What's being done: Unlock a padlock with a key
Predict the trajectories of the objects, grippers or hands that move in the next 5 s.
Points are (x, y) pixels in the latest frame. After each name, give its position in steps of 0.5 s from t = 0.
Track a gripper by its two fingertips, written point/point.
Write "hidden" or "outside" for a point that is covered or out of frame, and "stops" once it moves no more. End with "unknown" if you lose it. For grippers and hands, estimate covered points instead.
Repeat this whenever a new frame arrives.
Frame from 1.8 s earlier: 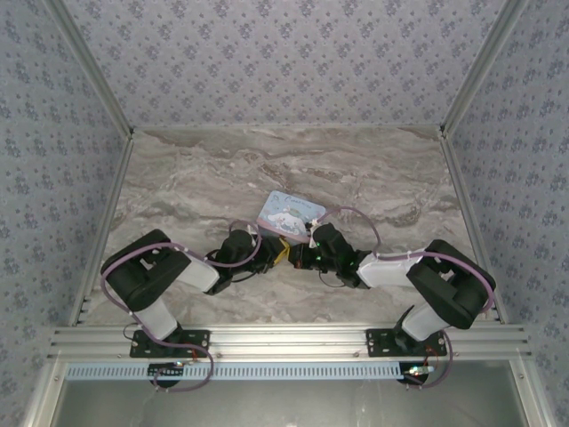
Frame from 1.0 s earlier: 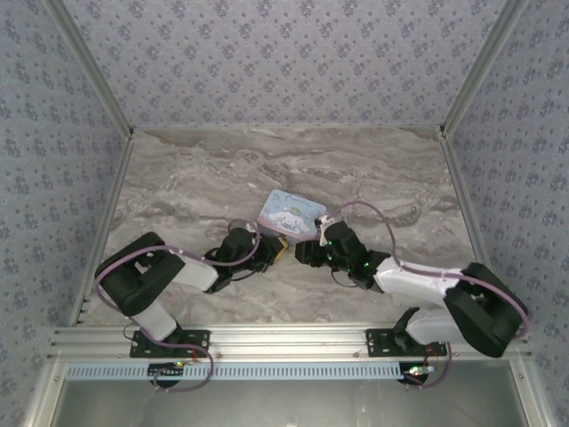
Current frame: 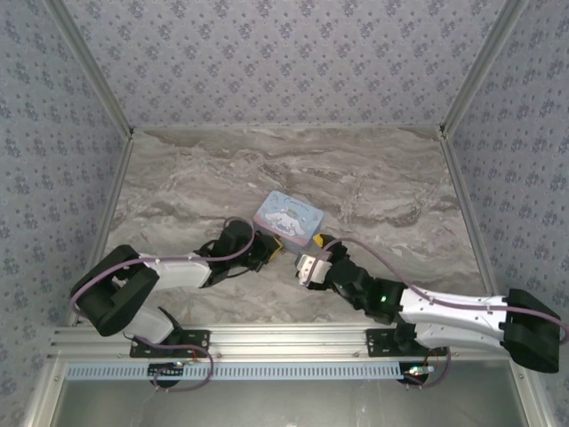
robot's left gripper: (278, 243)/(279, 242) (283, 238)/(284, 237) (287, 239)/(288, 238) (289, 238)/(289, 237) (289, 238)/(289, 237) (288, 238)/(288, 236) (289, 235)/(290, 234) (289, 235)/(290, 233) (286, 238)/(289, 231) (251, 240)/(261, 222) (230, 231)/(248, 211)
robot's right gripper: (302, 262)/(315, 237) (297, 256)/(304, 244) (296, 253)/(302, 243) (292, 250)/(295, 244) (293, 246)/(295, 243) (293, 244)/(293, 243) (295, 241)/(295, 241) (295, 241)/(295, 241) (301, 242)/(302, 241) stops

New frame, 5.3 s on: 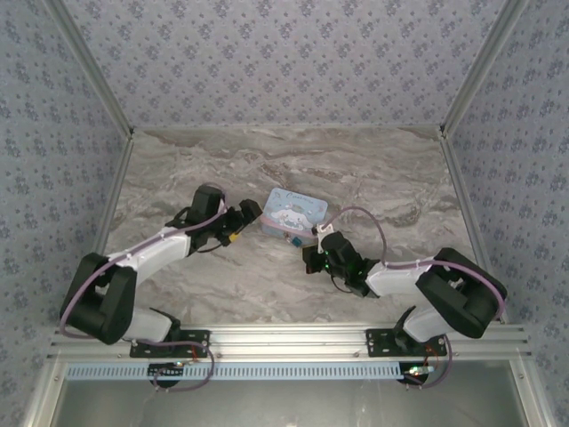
small teal padlock: (294, 240) (296, 243) (297, 246) (293, 249) (289, 250) (288, 249) (288, 248) (286, 248) (284, 249) hidden hidden
small silver key: (302, 246) (301, 250) (299, 253) (289, 256) (281, 254) (280, 252) (280, 251) (279, 251) (278, 251) hidden hidden
robot's left gripper: (239, 228)/(258, 210) (251, 224)/(269, 209) (257, 224)/(274, 212) (257, 226)/(273, 214) (257, 227)/(273, 215) (258, 228)/(274, 216) (256, 234)/(272, 221) (252, 238)/(269, 225) stops
robot's right gripper: (304, 247)/(304, 247) (304, 249)/(304, 249) (305, 249)/(306, 249) (310, 241)/(328, 241) (312, 232)/(333, 236) (310, 229)/(328, 237) (301, 212)/(319, 221) (306, 217)/(325, 221) (283, 242)/(302, 240) (277, 242)/(294, 240) (275, 242)/(289, 240)

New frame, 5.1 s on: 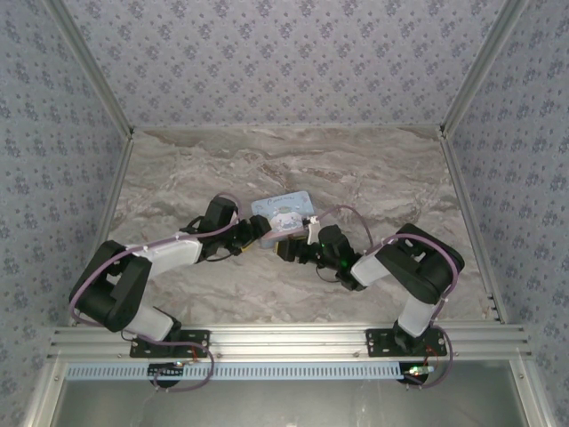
small teal padlock: hidden hidden hidden (282, 254) (286, 252) (291, 250) (295, 248) (299, 245) (303, 245) (313, 243) (326, 248)
small silver key: hidden hidden hidden (274, 258) (279, 257) (284, 255) (289, 254) (293, 251) (298, 251) (308, 249) (322, 254)
robot's left gripper: (251, 238)/(268, 226) (251, 239)/(268, 226) (251, 238)/(268, 226) (251, 238)/(268, 226) (250, 238)/(267, 225) (251, 239)/(268, 226) (251, 239)/(268, 226) (252, 239)/(269, 226) (251, 239)/(269, 226) (246, 232)/(263, 219) (237, 225)/(259, 211)
robot's right gripper: (276, 242)/(289, 240) (280, 243)/(288, 242) (283, 245)/(286, 244) (285, 245)/(286, 245) (289, 244)/(290, 244) (295, 241)/(296, 241) (300, 240)/(301, 240) (305, 236)/(305, 236) (309, 237)/(309, 237) (317, 236)/(318, 236) (331, 240)/(332, 240)

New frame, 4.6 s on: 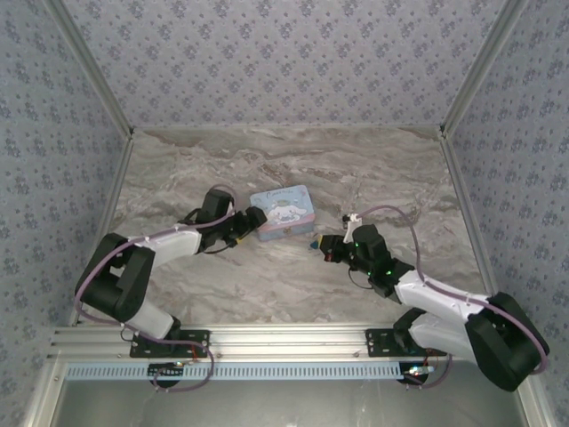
small teal padlock: (316, 243) (329, 249) (342, 255) (345, 263) (339, 272) (334, 280) (330, 278) (326, 277) stops
small silver key: (310, 249) (325, 255) (338, 263) (341, 271) (336, 280) (331, 289) (329, 287) (327, 286) stops
robot's left gripper: (245, 230)/(262, 217) (232, 217)/(255, 205) (199, 209)/(226, 201) (190, 219)/(219, 211) (189, 222)/(217, 215) (189, 224)/(217, 216) (188, 224)/(217, 216) (187, 224)/(215, 216) (172, 221)/(203, 213) (147, 222)/(181, 213) (142, 226)/(175, 217)
robot's right gripper: (321, 236)/(321, 236) (334, 242)/(335, 242) (347, 243)/(348, 243) (352, 259)/(353, 259) (346, 267)/(347, 267) (334, 271)/(335, 271) (320, 267)/(320, 267) (318, 259)/(325, 259) (347, 225)/(357, 226) (381, 207)/(402, 211) (392, 213)/(421, 222)

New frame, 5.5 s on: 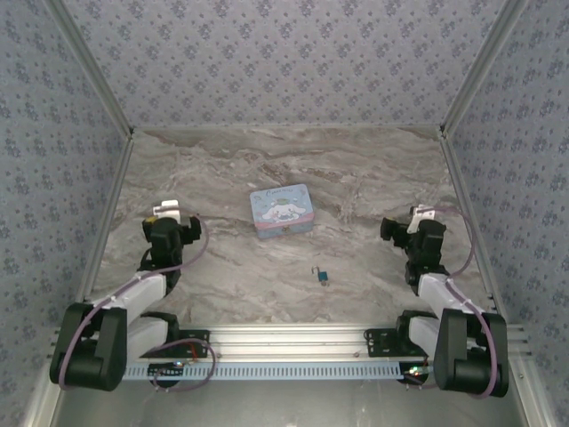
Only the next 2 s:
robot's left gripper: (153, 218)/(185, 212) (162, 209)/(193, 208) (160, 200)/(191, 198) stops
robot's right gripper: (391, 217)/(423, 222) (382, 210)/(412, 212) (380, 198)/(410, 199) stops

